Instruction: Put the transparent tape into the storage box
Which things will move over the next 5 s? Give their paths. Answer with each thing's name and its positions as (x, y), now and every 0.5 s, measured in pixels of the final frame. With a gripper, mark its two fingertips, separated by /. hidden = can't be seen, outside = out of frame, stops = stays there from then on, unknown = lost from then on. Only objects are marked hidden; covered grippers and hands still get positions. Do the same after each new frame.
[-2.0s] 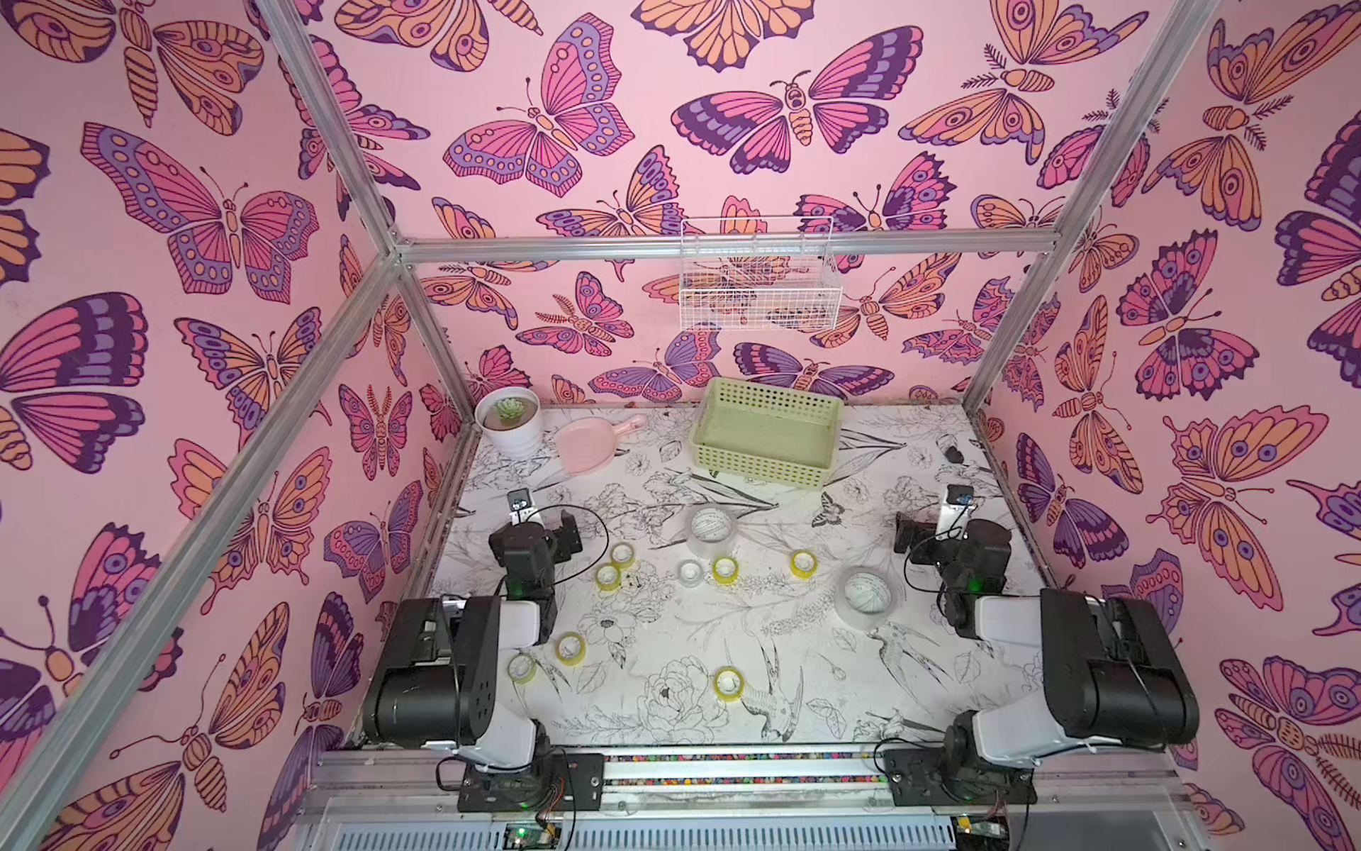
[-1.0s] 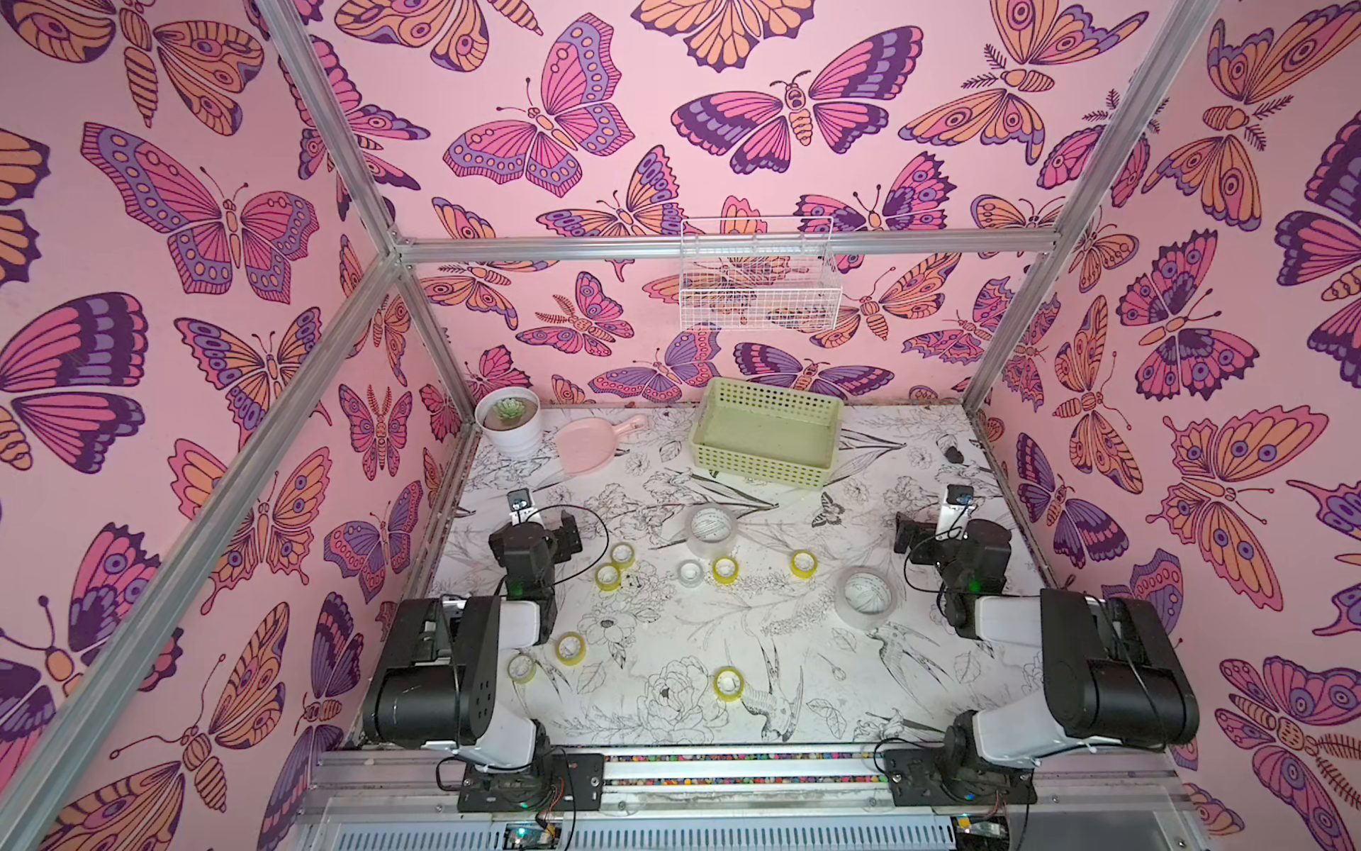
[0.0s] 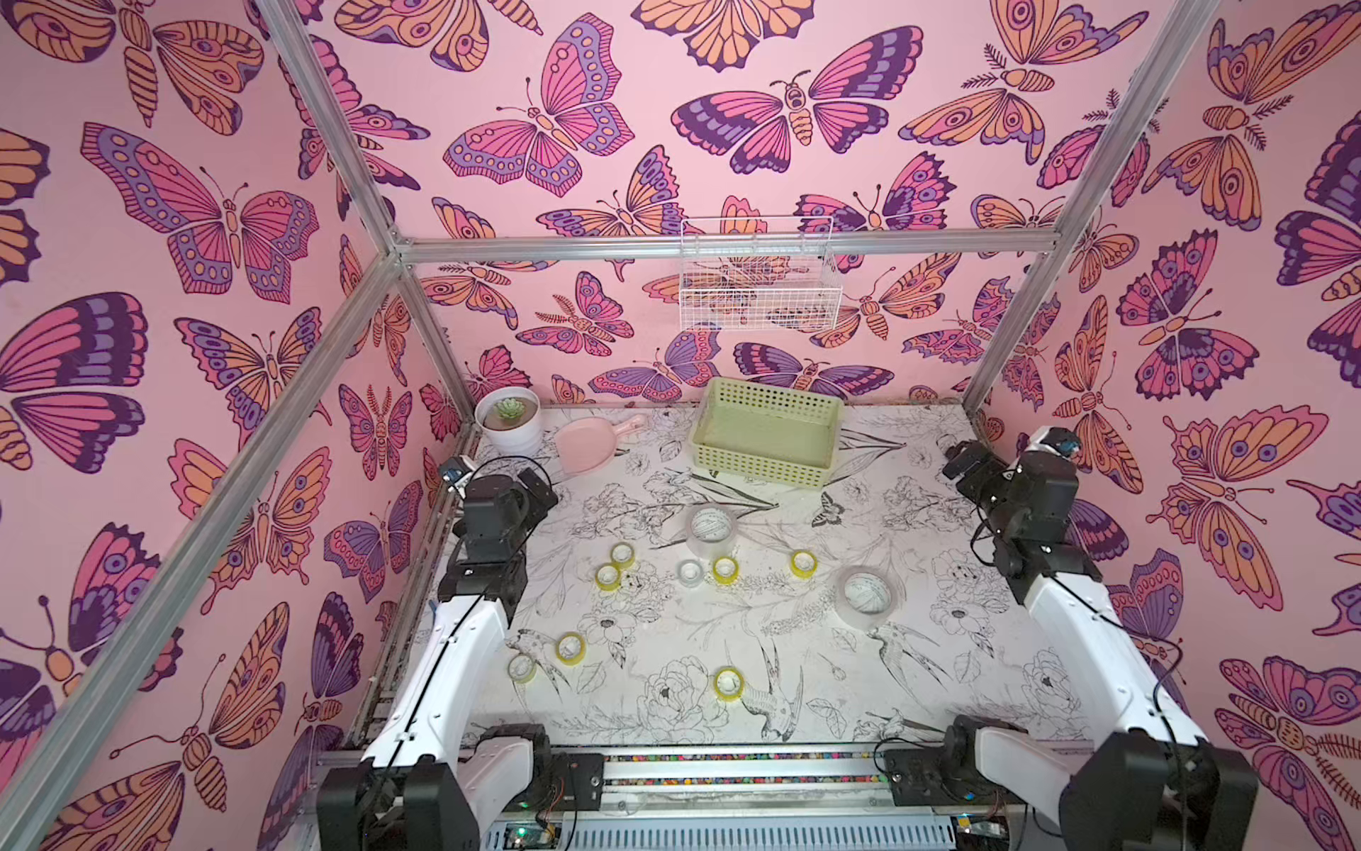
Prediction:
green perforated storage basket: (766, 432) (766, 432) (766, 432) (768, 436) (746, 485) (742, 519) stops
large transparent tape roll: (863, 596) (863, 596) (863, 596) (863, 596) (863, 596) (863, 596) (863, 596) (863, 596) (863, 596) (863, 596) (880, 574)
large transparent tape roll: (708, 528) (708, 528) (708, 528) (708, 528) (706, 560) (702, 602) stops
small clear tape roll: (689, 572) (689, 572) (689, 572) (689, 572) (683, 596) (668, 630) stops
small yellow tape roll: (802, 564) (802, 564) (802, 564) (802, 564) (802, 564) (806, 591) stops
small yellow tape roll: (725, 570) (725, 570) (725, 570) (725, 570) (732, 591) (742, 608) stops
robot's left gripper: (487, 511)/(532, 475) (536, 530)/(580, 496) (540, 547)/(585, 513) (550, 543)/(598, 513) (558, 543)/(606, 515) (564, 543)/(613, 517) (569, 542)/(618, 517) (607, 526)/(659, 510) (638, 521)/(692, 513) stops
robot's right gripper: (959, 446)/(1004, 479) (850, 444)/(899, 463) (826, 458)/(856, 466) (823, 475)/(836, 476) (819, 513)/(826, 513) (817, 550)/(826, 550) (802, 544)/(833, 545) (835, 542)/(878, 545) (890, 611)/(929, 622) (881, 606)/(909, 616) (901, 596)/(906, 598)

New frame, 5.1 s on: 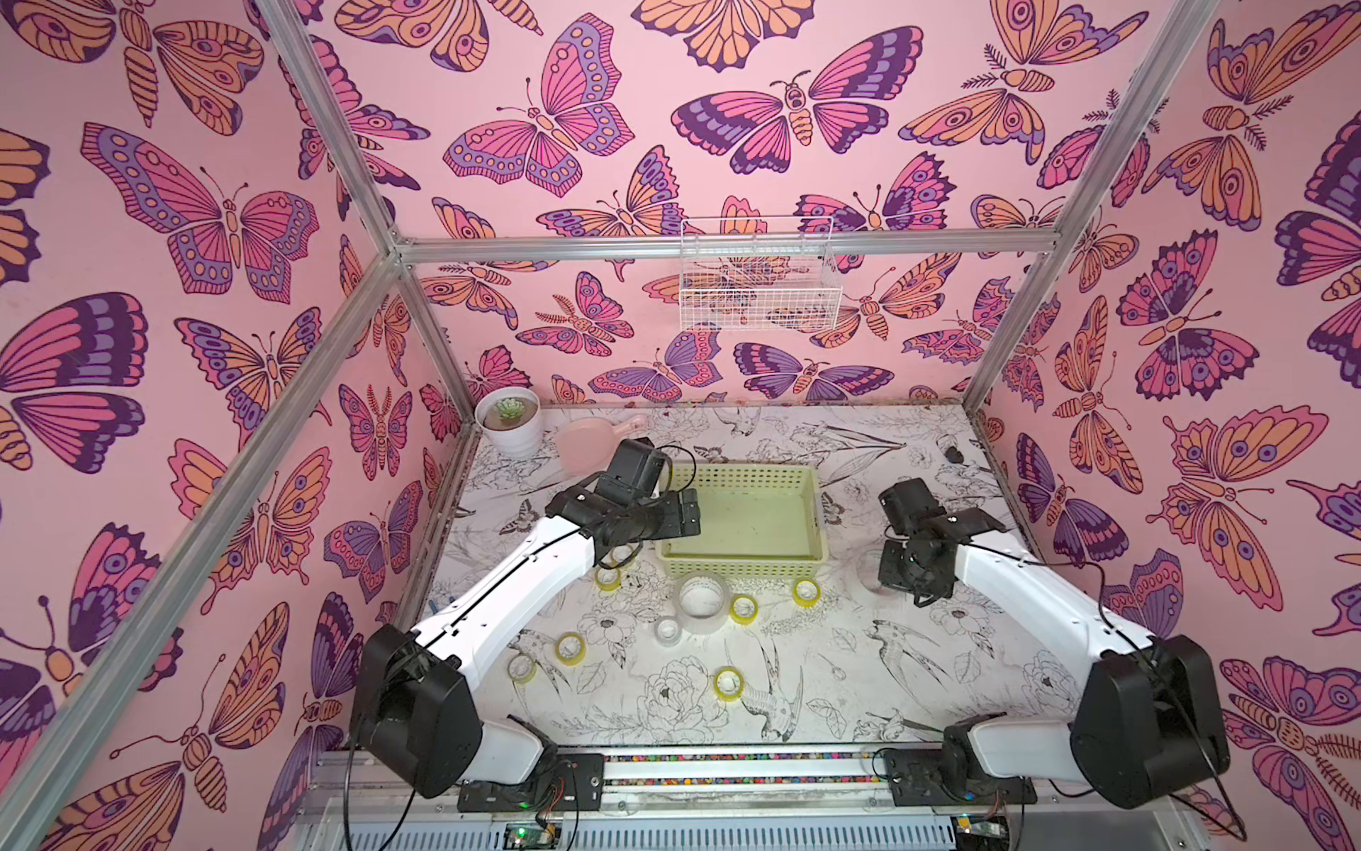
large transparent tape roll: (885, 568) (817, 500) (770, 525) (712, 525) (697, 531) stops
robot's left gripper: (645, 520)/(699, 513) (642, 518)/(696, 511) (634, 522)/(689, 515) (596, 526)/(651, 510) (586, 540)/(640, 520) (587, 540)/(641, 520) (591, 540)/(645, 522) (646, 558)/(677, 555) (698, 603)/(722, 607) (711, 607)/(735, 613) (717, 612)/(733, 617)
robot's right gripper: (903, 580)/(909, 582) (841, 496)/(848, 496) (790, 522)/(795, 521) (732, 520)/(737, 518) (712, 529)/(718, 527) (703, 534)/(722, 528) (701, 516)/(751, 502) (765, 537)/(820, 526) (821, 550)/(881, 547) (828, 553)/(889, 553) (829, 554)/(889, 554)

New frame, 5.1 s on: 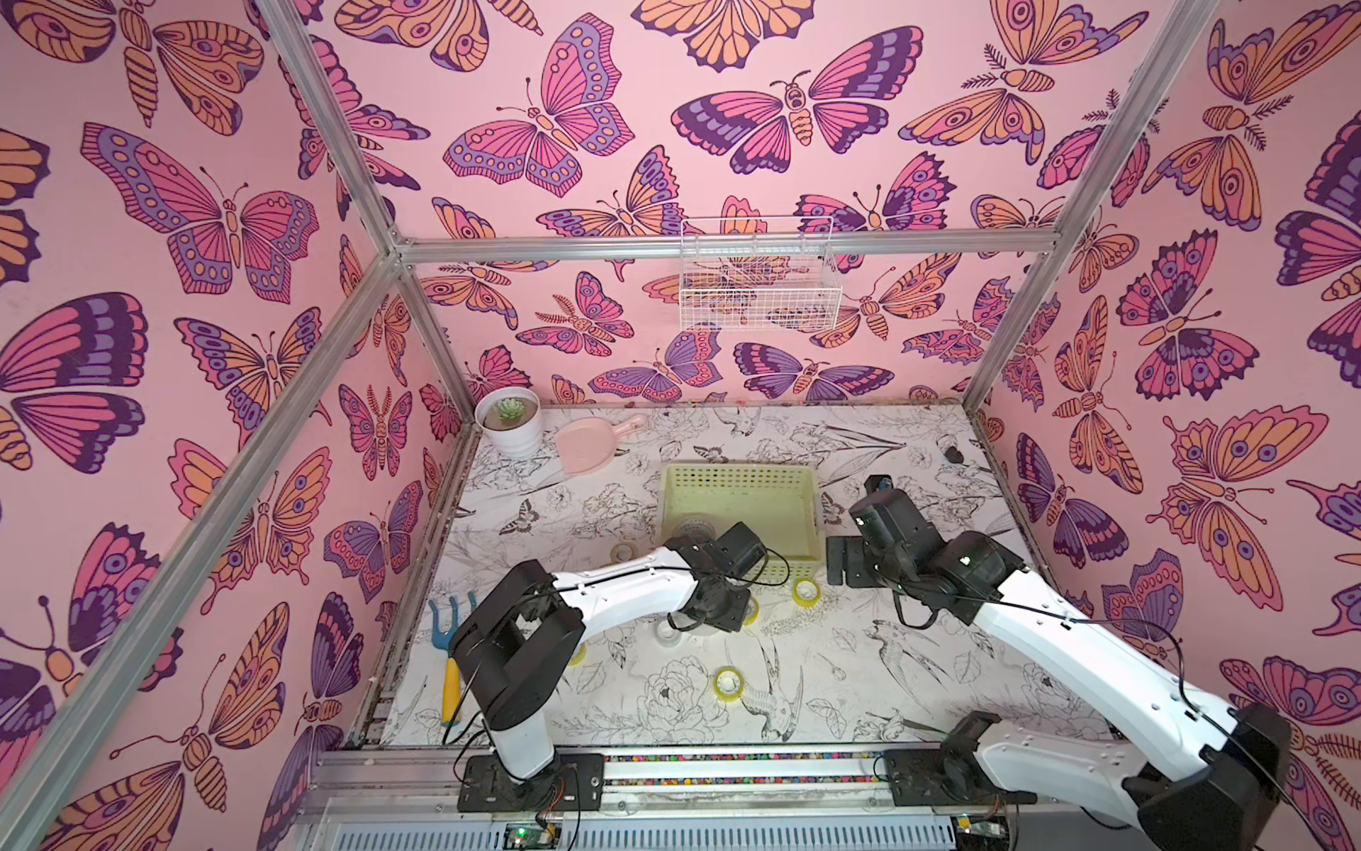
large transparent tape roll: (702, 602) (700, 602) hidden (742, 523) (767, 531) (778, 536) stops
robot's left gripper: (717, 613)/(732, 618) (715, 616)/(721, 618) (731, 559)/(738, 561) (763, 523)/(769, 525) (792, 537)/(799, 538) (810, 550)/(816, 552) (793, 542)/(824, 550) (728, 500)/(784, 505) (653, 536)/(709, 531) stops
robot's right gripper: (828, 555)/(889, 554) (826, 553)/(886, 552) (834, 545)/(894, 548) (857, 555)/(919, 562) (868, 563)/(931, 572) (867, 565)/(931, 575) (864, 564)/(927, 573) (840, 564)/(899, 571) (828, 587)/(861, 596) (818, 595)/(840, 604) (811, 591)/(832, 600)

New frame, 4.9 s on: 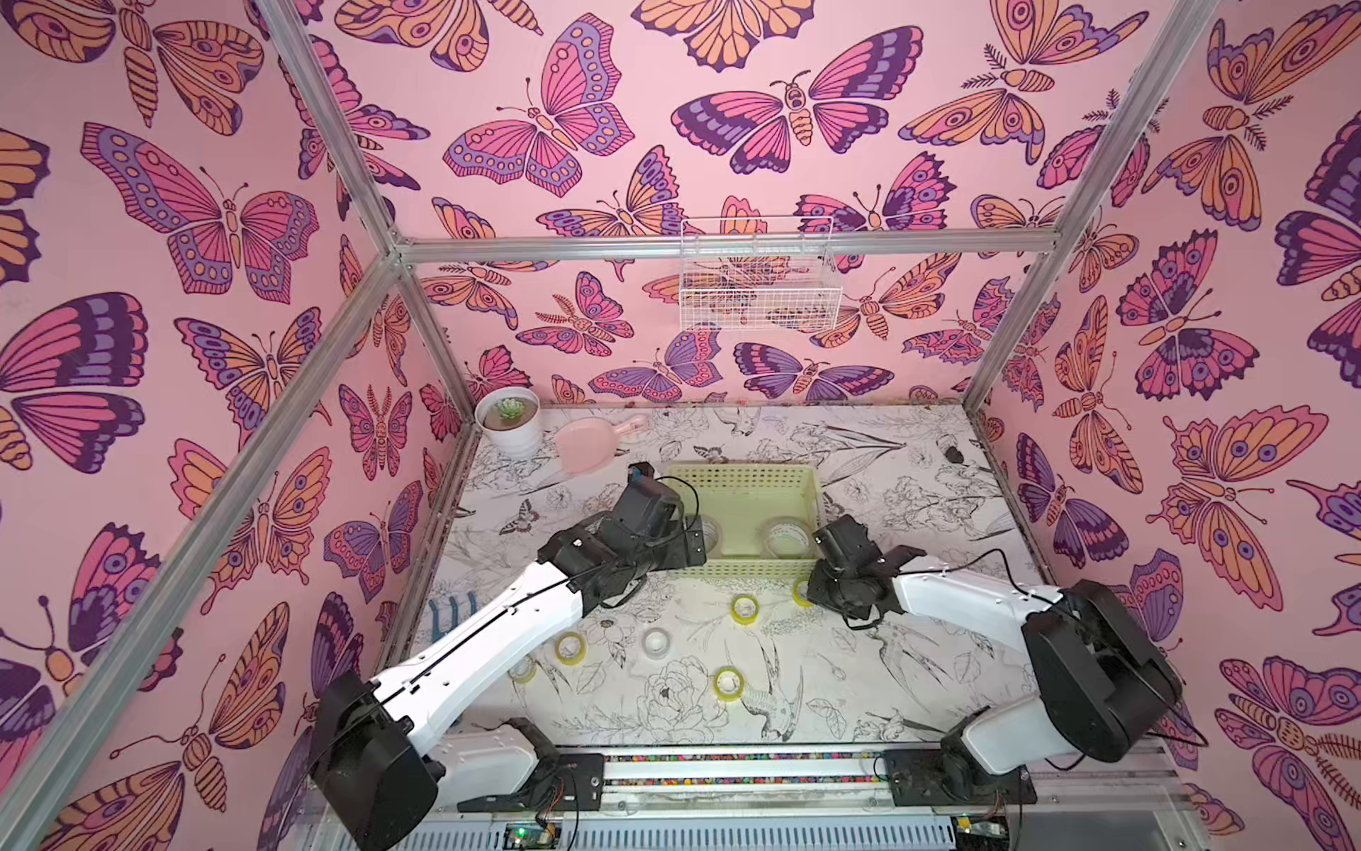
small yellow tape roll: (806, 591) (810, 594) (810, 594) (812, 594) (833, 588) (812, 531) (793, 504) (791, 506) (791, 506) (791, 506) hidden
robot's left gripper: (644, 541)/(701, 534) (645, 542)/(702, 534) (651, 547)/(707, 541) (656, 549)/(711, 544) (675, 548)/(729, 544) (671, 535)/(724, 528) (661, 528)/(714, 519) (658, 530)/(711, 521) (655, 532)/(709, 523) (648, 538)/(702, 527) (644, 549)/(697, 535)
robot's right gripper: (811, 591)/(832, 600) (822, 596)/(830, 599) (819, 596)/(835, 603) (816, 598)/(825, 601) (846, 592)/(849, 592) (828, 519)/(831, 519) (800, 496)/(802, 496) (799, 498)/(801, 498) (791, 492)/(806, 494) (768, 485)/(819, 489) (769, 508)/(823, 509)

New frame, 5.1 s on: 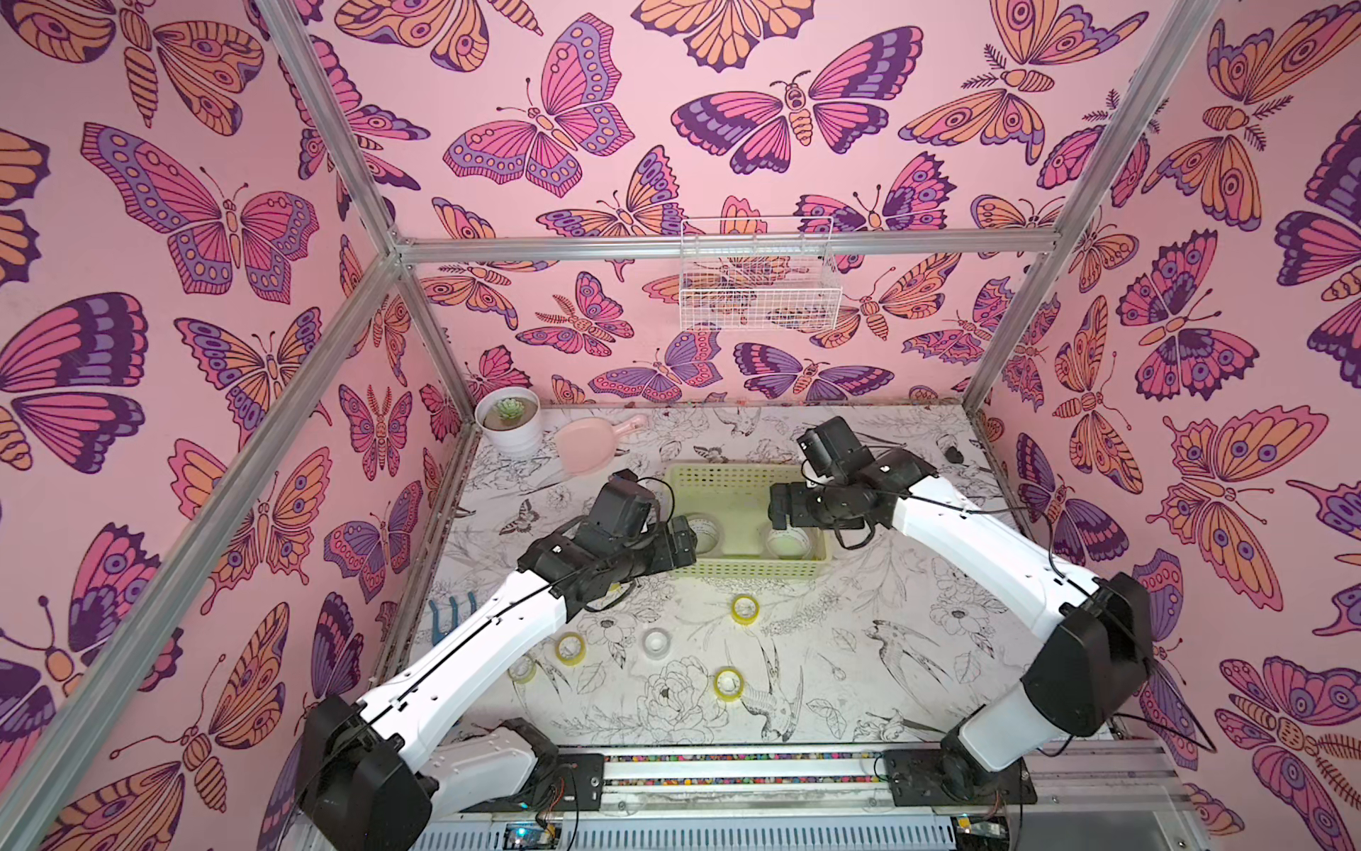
small yellow tape roll: (742, 608) (742, 608) (742, 608) (744, 609) (749, 602) (756, 571) (761, 510) stops
robot's left gripper: (641, 551)/(694, 537) (635, 571)/(687, 557) (639, 589)/(691, 578) (639, 604)/(690, 592) (638, 606)/(689, 593) (639, 596)/(690, 584) (640, 587)/(691, 576) (636, 581)/(688, 568) stops
robot's right gripper: (770, 514)/(824, 515) (765, 577)/(810, 576) (755, 598)/(783, 600) (750, 607)/(769, 608) (757, 611)/(761, 612) (763, 561)/(769, 561) (770, 508)/(775, 508) (770, 503)/(774, 503) (769, 507)/(775, 507) (765, 503)/(778, 504) (763, 491)/(808, 495)

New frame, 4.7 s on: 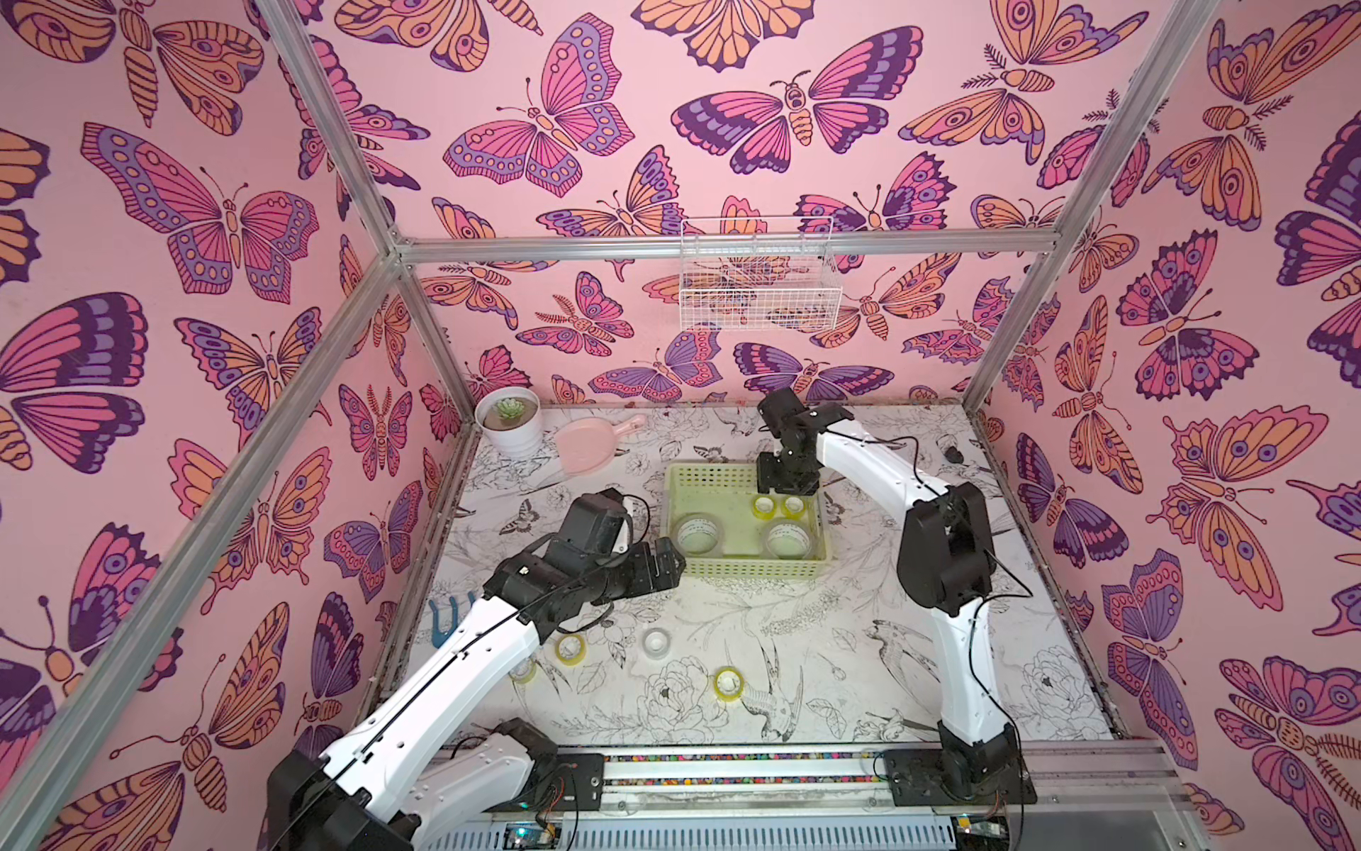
small yellow tape roll: (727, 683) (727, 683) (727, 683) (727, 683) (727, 683) (728, 683) (734, 683) (747, 632) (756, 541) (745, 502) (736, 501)
robot's left gripper: (631, 576)/(683, 562) (627, 578)/(678, 564) (624, 581)/(675, 567) (631, 610)/(681, 599) (627, 644)/(678, 631) (627, 647)/(678, 633) (627, 649)/(677, 635) (620, 633)/(673, 620) (621, 588)/(676, 575) (621, 573)/(676, 558) (614, 570)/(669, 553)
robot's right gripper: (761, 490)/(789, 492) (763, 504)/(815, 508) (739, 556)/(796, 551) (723, 616)/(780, 605) (733, 660)/(772, 653) (728, 679)/(757, 674) (743, 683)/(752, 682) (756, 628)/(765, 627) (770, 522)/(778, 521) (749, 500)/(756, 499) (738, 506)/(745, 505)

